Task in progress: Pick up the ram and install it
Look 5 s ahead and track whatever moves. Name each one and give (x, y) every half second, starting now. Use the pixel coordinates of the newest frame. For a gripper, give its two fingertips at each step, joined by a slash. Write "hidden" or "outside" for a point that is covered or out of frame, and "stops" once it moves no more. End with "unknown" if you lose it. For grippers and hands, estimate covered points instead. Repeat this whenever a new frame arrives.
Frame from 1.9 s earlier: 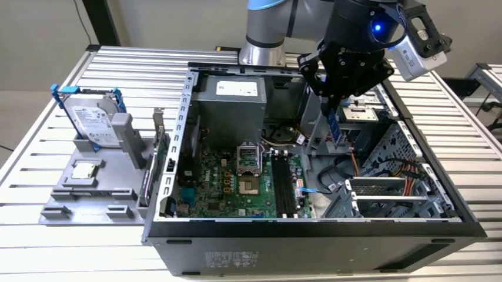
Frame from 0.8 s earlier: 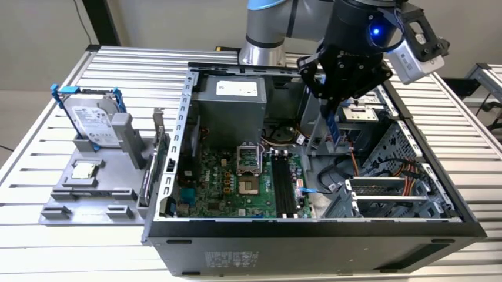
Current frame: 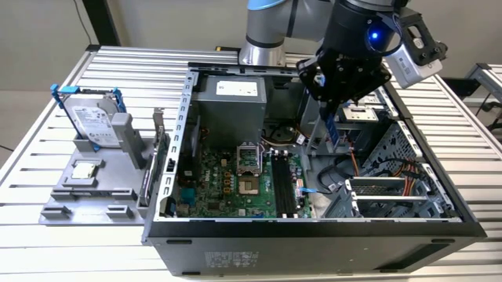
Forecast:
RAM stick: (327, 116) (327, 118) (326, 119) (325, 121) (325, 122) (324, 124) (324, 126) (323, 127) (323, 129) stops
gripper: (326, 116)/(326, 116) (325, 117)/(325, 117) (325, 119)/(325, 119) (324, 121)/(324, 121) (323, 122)/(323, 122) (323, 124)/(323, 124) (322, 125)/(322, 125) (321, 127)/(321, 127) stops

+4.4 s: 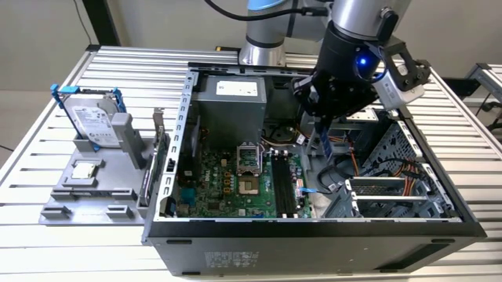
RAM stick: (322, 130) (322, 131) (322, 132) (321, 133) (321, 134) (321, 135) (320, 136) (320, 137) stops

